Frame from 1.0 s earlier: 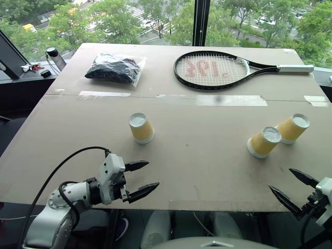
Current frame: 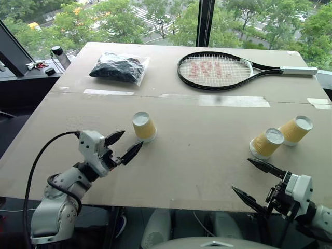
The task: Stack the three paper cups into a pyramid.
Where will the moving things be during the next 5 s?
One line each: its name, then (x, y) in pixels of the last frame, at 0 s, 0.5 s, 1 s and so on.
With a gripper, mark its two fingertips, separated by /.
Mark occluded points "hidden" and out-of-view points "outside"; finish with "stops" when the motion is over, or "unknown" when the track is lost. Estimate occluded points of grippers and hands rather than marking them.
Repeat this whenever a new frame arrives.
yellow paper cup: (144, 128) (144, 126) (145, 124) (176, 114) (177, 112) (176, 113) (176, 113) (176, 113) (176, 113) (174, 112) (173, 112)
yellow paper cup: (266, 144) (266, 144) (266, 144) (262, 142) (262, 142) (262, 142) (262, 142) (257, 141) (211, 115) (198, 114) (192, 115)
yellow paper cup: (294, 131) (294, 131) (294, 131) (289, 128) (289, 128) (289, 128) (289, 128) (289, 128) (289, 128) (287, 127) (286, 126)
left gripper: (125, 131)/(143, 141) (131, 122)/(146, 130) (137, 118)/(149, 123) (172, 106)/(179, 114) (174, 104)/(182, 112) (165, 106)/(176, 121) (168, 128)/(173, 150) (164, 131)/(171, 153) (140, 133)/(150, 152) (131, 134)/(143, 152) (118, 131)/(131, 149)
right gripper: (232, 187)/(247, 159) (225, 185)/(241, 158) (220, 185)/(237, 158) (222, 174)/(244, 153) (225, 167)/(252, 150) (245, 145)/(274, 135) (254, 136)/(282, 133) (253, 132)/(271, 130) (204, 109)/(219, 101) (190, 109)/(204, 102) (183, 111)/(198, 102)

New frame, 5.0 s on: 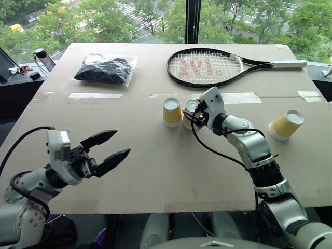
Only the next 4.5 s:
yellow paper cup: (286, 126) (286, 126) (288, 126) (291, 127) (227, 79) (175, 91) (179, 92) (183, 92) stops
left gripper: (118, 131)/(131, 149) (133, 122)/(143, 143) (158, 116)/(165, 140) (160, 116)/(168, 139) (132, 122)/(145, 139) (109, 132)/(121, 148) (106, 133)/(118, 149) (101, 132)/(112, 150) (110, 134)/(121, 151) (121, 136)/(132, 152)
right gripper: (183, 111)/(198, 102) (223, 105)/(244, 92) (280, 104)/(302, 98) (286, 119)/(301, 114) (222, 75)/(239, 62) (167, 91)/(181, 74) (171, 92)/(185, 75) (175, 92)/(188, 77) (198, 115)/(213, 94) (228, 136)/(243, 116)

